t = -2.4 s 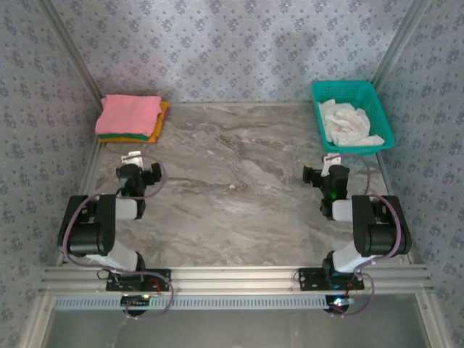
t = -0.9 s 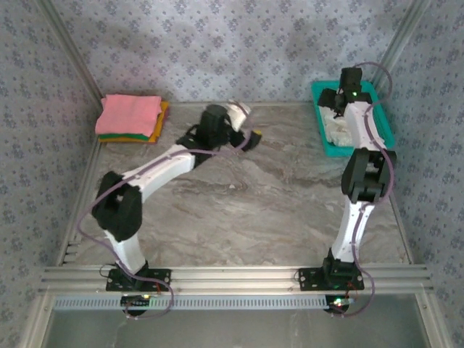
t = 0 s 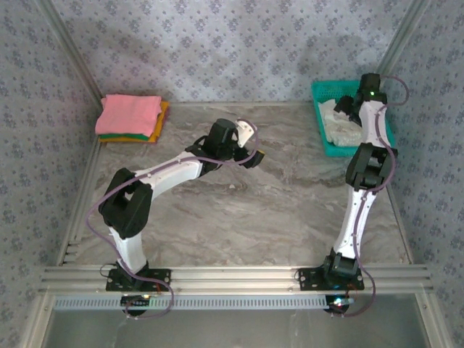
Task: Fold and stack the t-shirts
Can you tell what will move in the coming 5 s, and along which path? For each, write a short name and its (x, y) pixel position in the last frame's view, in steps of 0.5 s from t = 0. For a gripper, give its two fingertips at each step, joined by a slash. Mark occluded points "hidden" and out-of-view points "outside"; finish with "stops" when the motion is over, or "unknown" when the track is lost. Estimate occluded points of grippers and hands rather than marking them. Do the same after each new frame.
white t-shirt: (347, 125) (346, 123) (344, 102) (292, 134) (261, 153) (260, 151) (260, 150) (260, 148) (260, 146) (261, 144) (257, 140)
robot's left gripper: (243, 137)/(261, 153) (237, 141)/(255, 156) (220, 133)/(242, 146) (173, 127)/(200, 135) (197, 146)/(220, 155) (260, 179)/(273, 194) (258, 184)/(261, 187) (250, 164)/(250, 164) (227, 146)/(227, 146) (206, 137)/(206, 137) (206, 140)/(206, 140)
robot's right gripper: (340, 110)/(357, 121) (345, 123)/(346, 123) (348, 71)/(349, 71) (272, 69)/(283, 67) (273, 109)/(293, 111) (332, 124)/(348, 135) (324, 129)/(327, 132) (330, 116)/(332, 119) (326, 122)/(333, 130) (319, 131)/(326, 138) (324, 125)/(324, 125)

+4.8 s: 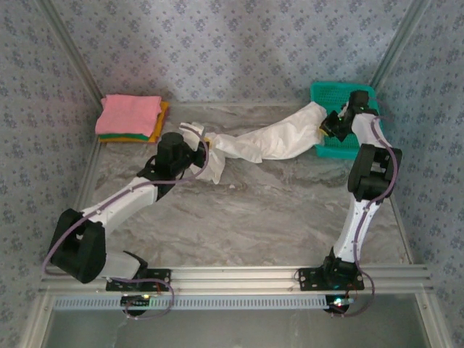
white t-shirt: (261, 143) (250, 136) (246, 141) (232, 147) (224, 80) (226, 122) (227, 138) stops
robot's left gripper: (206, 140)/(206, 140) (183, 133)/(183, 133) (154, 131)/(154, 131) (148, 103)/(148, 103) (144, 27)/(144, 27) (157, 134)/(168, 137) (156, 147)/(174, 150) (191, 163)/(207, 167) (195, 168)/(195, 168) (178, 155)/(181, 155) (202, 159)/(216, 162)
robot's right gripper: (321, 130)/(322, 130) (329, 105)/(329, 105) (330, 93)/(330, 93) (320, 90)/(320, 90) (323, 29)/(323, 29) (301, 119)/(308, 122) (297, 139)/(308, 143) (285, 157)/(298, 162) (289, 173)/(293, 175) (305, 159)/(306, 160) (296, 171)/(296, 171)

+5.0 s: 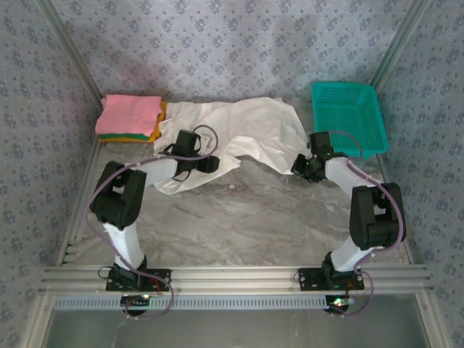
white t-shirt: (228, 140) (228, 140) (228, 140) (227, 141) (228, 141) (228, 145) (225, 162) (225, 162) (226, 164) (230, 167) (233, 168)
robot's left gripper: (202, 159)/(216, 163) (198, 161)/(198, 161) (201, 146)/(214, 149) (212, 147)/(212, 147) (190, 140)/(190, 140) (169, 173)/(169, 173) (150, 183)/(161, 185) (189, 184)/(201, 188) (204, 196)/(207, 197) (183, 195)/(185, 195) (190, 184)/(195, 184)
robot's right gripper: (296, 171)/(296, 171) (297, 168)/(298, 169) (297, 168)/(297, 168) (297, 167)/(298, 167) (300, 167)/(301, 168) (305, 175)/(306, 176) (315, 183)/(319, 186) (292, 180)/(300, 184) (291, 182)/(294, 183) (306, 185)/(309, 187) (303, 140)/(303, 140)

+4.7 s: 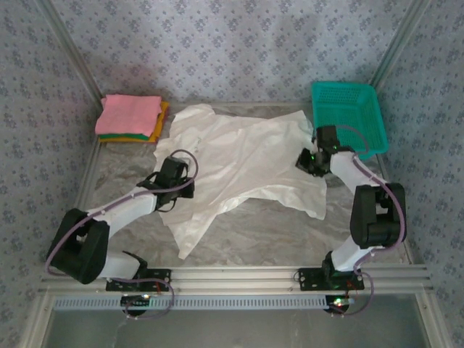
robot's left gripper: (188, 185)/(191, 185) (186, 182)/(192, 182) (199, 189)/(212, 193) (197, 205)/(213, 212) (187, 217)/(200, 219) (194, 217)/(194, 217) (170, 208)/(185, 207) (178, 205)/(191, 206) (184, 204)/(184, 204) (192, 213)/(192, 213) (187, 219)/(187, 219)
robot's right gripper: (300, 166)/(300, 167) (311, 146)/(311, 146) (301, 147)/(303, 148) (289, 187)/(295, 188) (292, 186)/(298, 188) (297, 187)/(303, 190) (295, 186)/(301, 189) (293, 186)/(300, 189) (295, 186)/(301, 189) (305, 206)/(314, 213) (304, 218)/(314, 227)

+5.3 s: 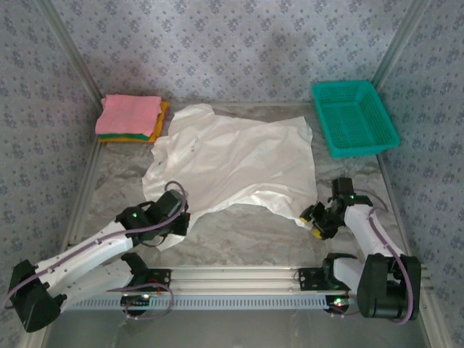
white t-shirt: (226, 168) (226, 169) (229, 175) (231, 180) (231, 180) (231, 174) (233, 165) (233, 161) stops
robot's left gripper: (184, 220)/(184, 220) (180, 216)/(180, 216) (177, 212)/(177, 212) (195, 211)/(199, 213) (179, 188)/(179, 188) (177, 167)/(177, 167) (184, 148)/(184, 148) (174, 158)/(174, 158) (183, 184)/(196, 184) (177, 202)/(192, 200) (185, 198)/(185, 198)
robot's right gripper: (303, 220)/(313, 231) (311, 214)/(312, 214) (324, 209)/(326, 212) (327, 197)/(334, 205) (298, 180)/(299, 180) (293, 152)/(294, 152) (287, 131)/(287, 131) (288, 139)/(289, 139) (300, 175)/(301, 175) stops

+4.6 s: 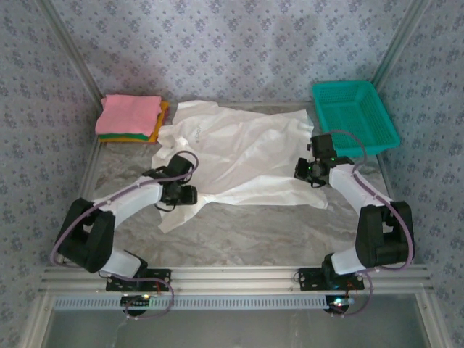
robot's left gripper: (179, 200)/(192, 199) (184, 197)/(184, 197) (173, 203)/(184, 202) (181, 202)/(185, 202) (184, 200)/(184, 200) (190, 223)/(190, 223) (173, 200)/(183, 200) (194, 213)/(200, 213) (185, 217)/(192, 217) (169, 217)/(174, 215) (165, 219)/(170, 217)
robot's right gripper: (298, 173)/(300, 174) (299, 173)/(300, 174) (298, 174)/(300, 175) (298, 174)/(300, 174) (298, 173)/(299, 174) (297, 174)/(299, 174) (298, 173)/(301, 174) (303, 175)/(309, 178) (324, 196)/(332, 206) (322, 200)/(322, 201) (327, 183)/(327, 183)

